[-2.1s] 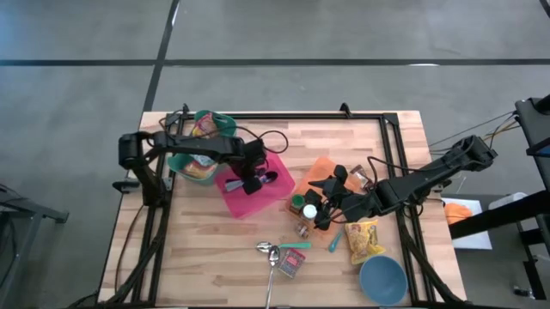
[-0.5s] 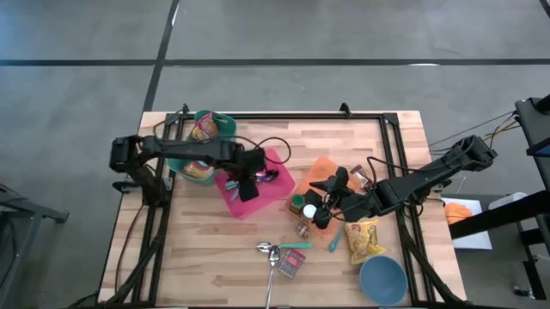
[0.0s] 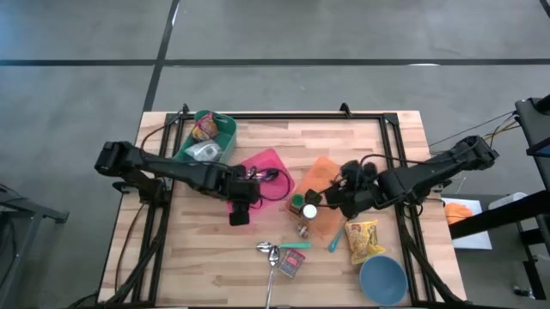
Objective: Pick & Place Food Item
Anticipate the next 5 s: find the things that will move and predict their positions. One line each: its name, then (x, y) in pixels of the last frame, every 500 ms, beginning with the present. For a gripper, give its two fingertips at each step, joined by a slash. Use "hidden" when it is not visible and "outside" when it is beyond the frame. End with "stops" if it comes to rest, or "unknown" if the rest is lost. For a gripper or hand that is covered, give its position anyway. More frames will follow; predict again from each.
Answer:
robot's left gripper: (248, 192)/(249, 202) (248, 193)/(250, 202) (254, 191)/(255, 201) (259, 191)/(259, 201) (258, 193)/(258, 202) (258, 193)/(258, 203) (258, 193)/(258, 203) (260, 194)/(260, 203) (257, 194)/(257, 203) stops
robot's right gripper: (330, 182)/(339, 176) (354, 202)/(364, 197) (366, 213)/(378, 209) (373, 197)/(383, 191) (369, 192)/(378, 185) (369, 193)/(377, 187) (368, 191)/(376, 184) (368, 188)/(377, 181) (366, 190)/(374, 184) (367, 188)/(368, 188) (371, 186)/(371, 186)

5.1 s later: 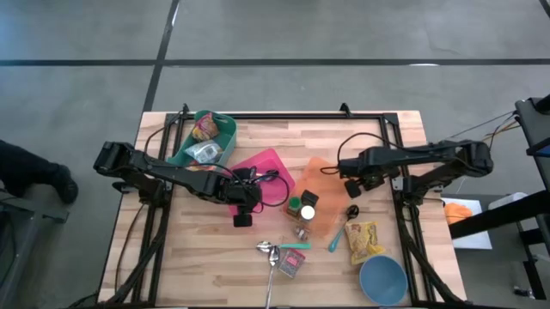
brown snack packet: hidden hidden hidden hidden (315, 199) (310, 207) (304, 217) (300, 219) (297, 220) (289, 211) (287, 200)
robot's left gripper: (255, 194)/(255, 203) (263, 190)/(264, 200) (277, 185)/(276, 196) (290, 181)/(288, 191) (297, 192)/(291, 207) (301, 190)/(295, 207) (298, 201)/(291, 215) (296, 212)/(293, 216) (290, 217)/(290, 217) (275, 204)/(275, 205) (278, 191)/(278, 191)
robot's right gripper: (371, 185)/(371, 185) (372, 180)/(372, 180) (354, 187)/(354, 187) (333, 208)/(333, 208) (326, 215)/(326, 215) (320, 223)/(320, 223) (312, 227)/(312, 227) (308, 228)/(308, 228) (308, 227)/(308, 227) (306, 225)/(305, 218) (295, 203)/(298, 193)

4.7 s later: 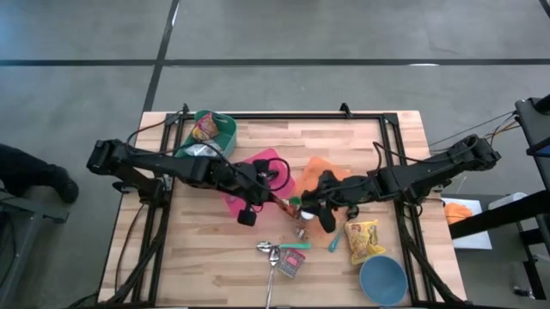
brown snack packet: (286, 207) (288, 196) (280, 197) (278, 197) (288, 204) (283, 203) (278, 208) (278, 209) (280, 209) (283, 208) (286, 206)
robot's left gripper: (276, 199)/(276, 200) (277, 189)/(277, 190) (274, 195)/(274, 195) (272, 195)/(271, 200) (276, 194)/(274, 208) (280, 194)/(276, 210) (276, 211)/(276, 212) (274, 211)/(274, 211) (281, 206)/(281, 206) (284, 210)/(284, 210) (284, 209)/(284, 212)
robot's right gripper: (299, 209)/(301, 200) (289, 205)/(291, 194) (277, 195)/(279, 191) (277, 194)/(277, 194) (283, 195)/(283, 195) (281, 198)/(281, 197) (277, 204)/(277, 204) (290, 210)/(292, 199) (288, 209)/(290, 195) (294, 207)/(296, 196) (291, 204)/(291, 204)

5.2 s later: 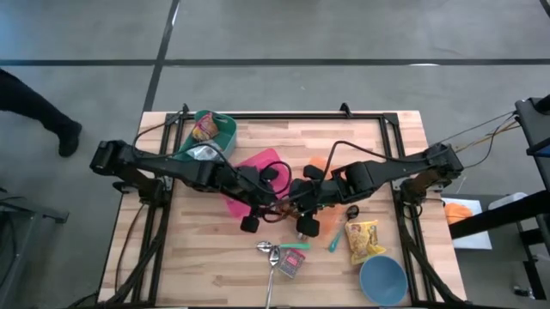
brown snack packet: (287, 206) (301, 193) (315, 179) (316, 169) (313, 178) (312, 183) stops
robot's left gripper: (283, 206)/(280, 214) (270, 197)/(266, 213) (254, 195)/(251, 211) (250, 194)/(248, 210) stops
robot's right gripper: (291, 205)/(291, 205) (300, 197)/(300, 197) (325, 177)/(325, 177) (324, 171)/(324, 171) (319, 177)/(319, 177) (315, 181)/(315, 181) (315, 183)/(315, 183) (314, 185)/(314, 185) (312, 187)/(315, 183) (307, 186)/(313, 179) (323, 194)/(330, 187)

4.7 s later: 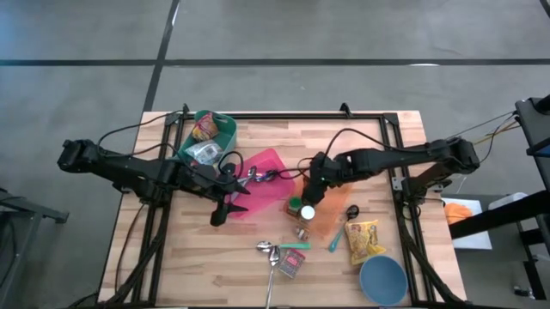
yellow snack bag: (363, 241) (363, 241) (363, 241) (363, 241) (363, 239) (362, 237) (357, 227) (347, 208) (336, 204) (318, 202) (308, 204)
robot's left gripper: (250, 194)/(247, 210) (250, 194)/(247, 210) (250, 194)/(248, 210) (250, 194)/(248, 210) (250, 194)/(248, 210) (249, 195)/(248, 210) (255, 191)/(254, 206) (270, 189)/(270, 202) (282, 186)/(284, 198) (290, 186)/(291, 198) (293, 182)/(295, 193)
robot's right gripper: (311, 185)/(318, 179) (331, 204)/(338, 197) (355, 224)/(365, 220) (361, 237)/(371, 234) (362, 238)/(369, 236) (364, 237)/(364, 236) (365, 225)/(365, 225) (351, 212)/(351, 212) (343, 209)/(343, 209) (322, 205)/(322, 205) (311, 206)/(311, 206)

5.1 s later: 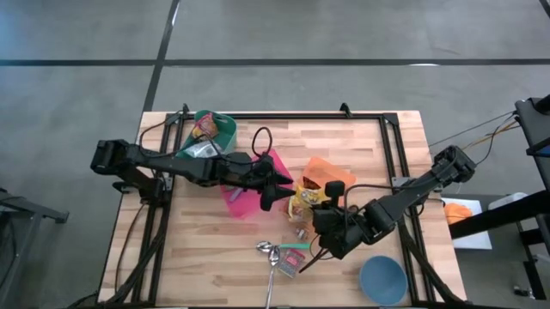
yellow snack bag: (307, 204) (304, 204) (302, 204) (302, 206) (301, 208) (293, 202) (268, 181) (234, 152) (211, 131) stops
robot's left gripper: (293, 182)/(295, 193) (295, 184)/(298, 193) (297, 191)/(299, 201) (298, 196)/(298, 197) (296, 199)/(296, 199) (290, 199)/(290, 199) (267, 177)/(267, 177) (228, 141)/(228, 141) (208, 125)/(208, 125) (210, 128)/(210, 128) (213, 130)/(213, 130)
robot's right gripper: (310, 205)/(310, 205) (306, 206)/(306, 206) (304, 203)/(304, 203) (304, 204)/(304, 204) (303, 207)/(304, 205) (301, 212)/(304, 199) (299, 211)/(302, 197) (311, 199)/(318, 187) (319, 195)/(327, 184) (324, 198)/(332, 188) (325, 200)/(333, 191)

